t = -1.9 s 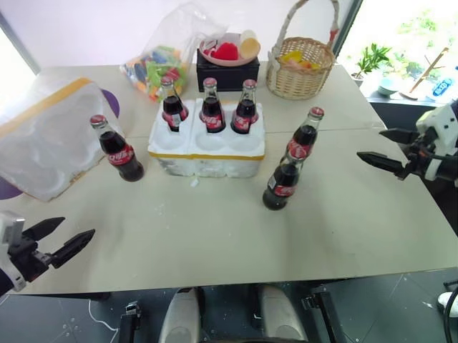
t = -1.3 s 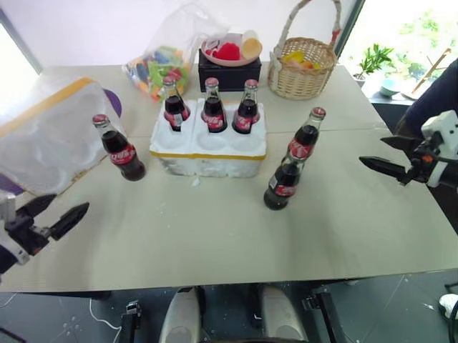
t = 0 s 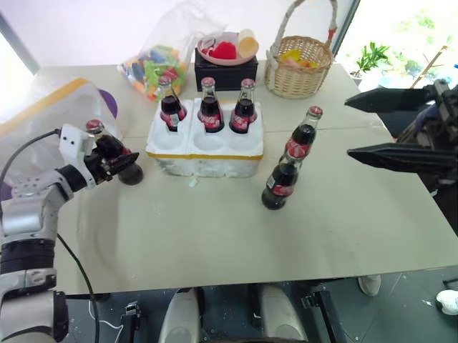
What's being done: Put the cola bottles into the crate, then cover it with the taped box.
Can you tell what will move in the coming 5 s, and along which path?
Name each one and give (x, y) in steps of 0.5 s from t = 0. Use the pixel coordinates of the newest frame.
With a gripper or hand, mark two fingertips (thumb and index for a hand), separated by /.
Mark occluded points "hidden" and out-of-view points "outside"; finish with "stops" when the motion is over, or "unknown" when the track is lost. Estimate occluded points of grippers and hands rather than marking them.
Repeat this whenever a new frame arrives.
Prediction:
glass cola bottle: (117, 154) (139, 144) (161, 135) (179, 131) (179, 131) (175, 132) (172, 132) (172, 132) (167, 132) hidden hidden
glass cola bottle: (283, 180) (287, 181) (290, 182) (293, 182) (291, 182) (288, 182) (291, 172) (249, 101) (215, 104) (209, 125) (210, 129)
glass cola bottle: (301, 142) (305, 143) (309, 144) (313, 144) (310, 145) (306, 144) (304, 143) stops
white foam box with yellow tape: (49, 136) (53, 133) (57, 131) (61, 129) (61, 131) (57, 132) (54, 133) (52, 133) stops
left gripper: (122, 144)/(140, 154) (146, 138)/(163, 148) (171, 132)/(187, 143) (189, 124)/(203, 140) (160, 97)/(169, 131) (203, 157)/(212, 189) (195, 154)/(205, 185) (163, 146)/(180, 171) (153, 147)/(173, 170) (172, 143)/(190, 167) (200, 138)/(215, 166)
right gripper: (344, 103)/(346, 152) (344, 111)/(340, 154) (344, 118)/(334, 156) (346, 128)/(331, 159) (336, 193)/(316, 217) (298, 177)/(281, 199) (288, 168)/(269, 182) (243, 104)/(224, 117) (211, 107)/(195, 119) (231, 123)/(212, 140) (279, 134)/(256, 146)

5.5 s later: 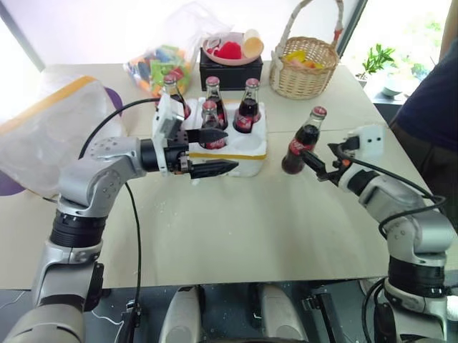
glass cola bottle: hidden hidden (161, 133) (171, 131) (175, 131) (174, 131) (170, 131) (172, 130) stops
glass cola bottle: (303, 141) (303, 103) (303, 56) (264, 94) (255, 130) (249, 134) stops
white foam box with yellow tape: (52, 133) (48, 135) (42, 137) (52, 131) (57, 129) (54, 130) (51, 132) (52, 130) (59, 124) (77, 76) (204, 25)
left gripper: (228, 134)/(239, 164) (210, 134)/(223, 164) (189, 135)/(205, 164) (182, 133)/(200, 160) (180, 131)/(198, 158) (132, 121)/(152, 149) outside (14, 179)/(19, 186) (26, 169)/(29, 177) (38, 125)/(41, 133) (118, 49)/(122, 59)
right gripper: (327, 144)/(300, 152) (310, 105)/(285, 113) (294, 58)/(271, 68) (260, 98)/(240, 108) (263, 119)/(240, 135) (300, 102)/(280, 122) (297, 88)/(289, 120) (309, 90)/(298, 121) (320, 95)/(306, 127) (323, 110)/(308, 139) (326, 119)/(308, 143)
human hand: outside outside (404, 84)/(406, 89) (412, 93)/(417, 97) (418, 99)/(423, 103) (416, 102)/(419, 107) outside outside outside outside outside

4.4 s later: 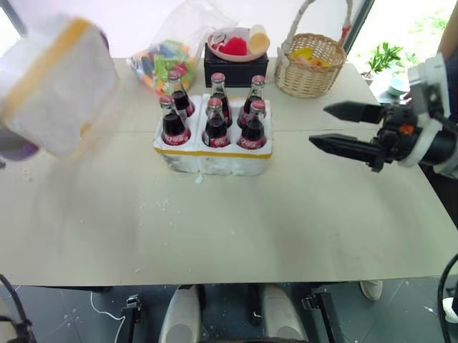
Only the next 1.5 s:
white foam box with yellow tape: (52, 86) (179, 35) (206, 79) (210, 105)
left gripper: (21, 140)/(25, 148) (102, 64)/(106, 73) (128, 71)/(130, 80) (138, 104)/(140, 128)
right gripper: (323, 109)/(308, 138) (326, 117)/(308, 142) (329, 117)/(309, 141) (328, 121)/(309, 145)

